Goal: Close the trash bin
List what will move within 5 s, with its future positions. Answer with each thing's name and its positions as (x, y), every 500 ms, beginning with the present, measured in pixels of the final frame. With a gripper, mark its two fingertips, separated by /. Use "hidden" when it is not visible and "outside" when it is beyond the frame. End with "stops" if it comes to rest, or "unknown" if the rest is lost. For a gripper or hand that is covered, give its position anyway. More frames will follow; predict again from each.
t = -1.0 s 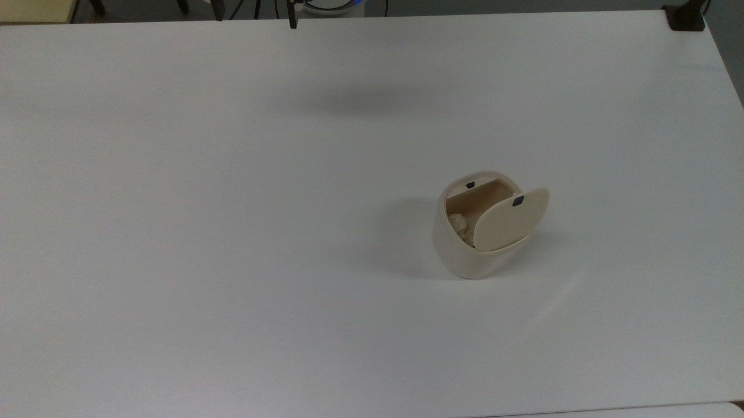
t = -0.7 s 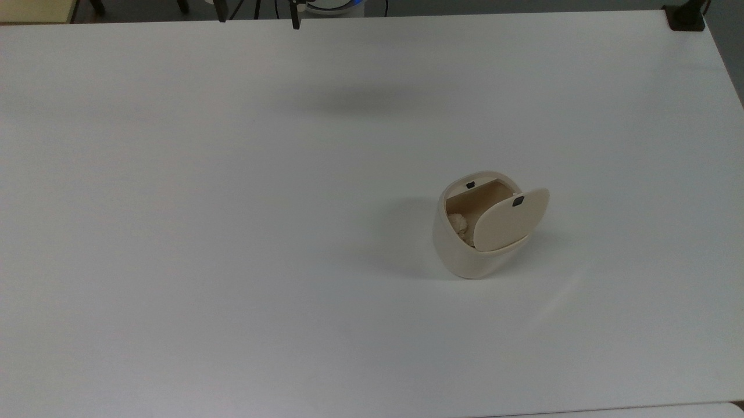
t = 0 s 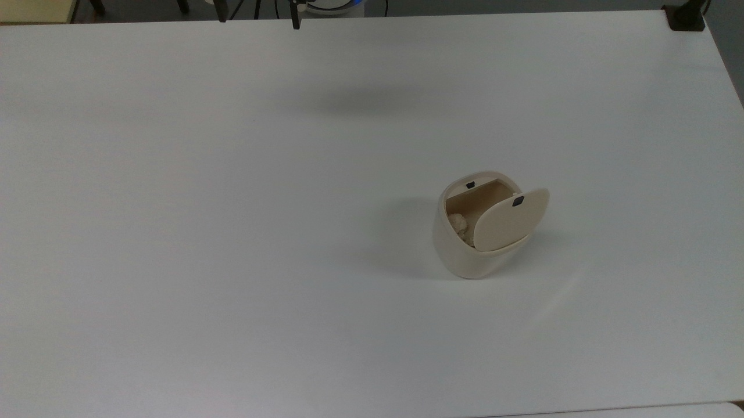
gripper: (228, 20)/(295, 27) (228, 20)/(295, 27) (228, 20)/(295, 27) (227, 20)/(294, 27) (251, 36)/(319, 45) (355, 80)/(415, 101) (469, 160)/(506, 172) (514, 216)/(515, 216) (543, 217)/(543, 217) (537, 221)/(538, 221) (516, 220)/(517, 220)

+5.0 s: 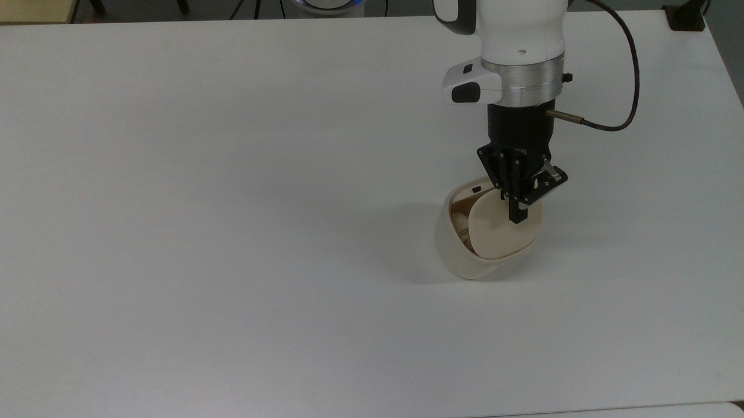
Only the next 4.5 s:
beige trash bin lid: (505, 222) (491, 212) (485, 211) (484, 201) (485, 211) stops
gripper: (518, 221)/(519, 221) (497, 207)/(497, 207) (481, 202)/(482, 202) (477, 192)/(477, 193) (472, 188)/(473, 189) (446, 142)/(446, 142) (374, 60)/(375, 60) (307, 32)/(308, 32) (275, 24)/(279, 24) (218, 14)/(272, 22)

